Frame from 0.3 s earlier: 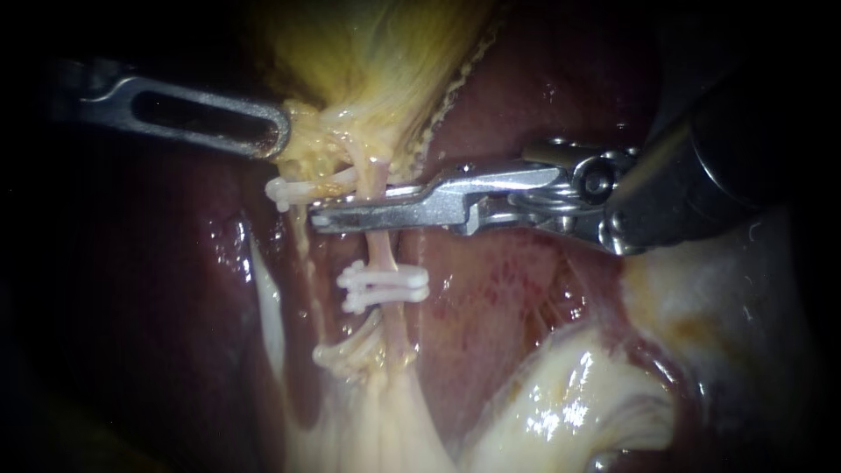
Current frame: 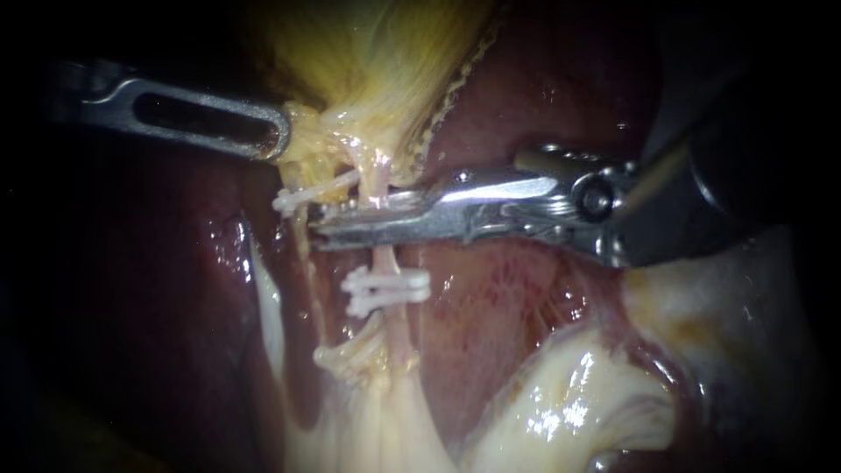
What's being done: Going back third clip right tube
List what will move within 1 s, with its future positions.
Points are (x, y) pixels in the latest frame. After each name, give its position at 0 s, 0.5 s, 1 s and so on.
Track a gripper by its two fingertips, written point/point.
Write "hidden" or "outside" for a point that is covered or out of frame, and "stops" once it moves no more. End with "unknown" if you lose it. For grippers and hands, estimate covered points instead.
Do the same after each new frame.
right gripper: (318, 218)/(317, 239) (394, 213)/(398, 302) (490, 235)/(499, 335)

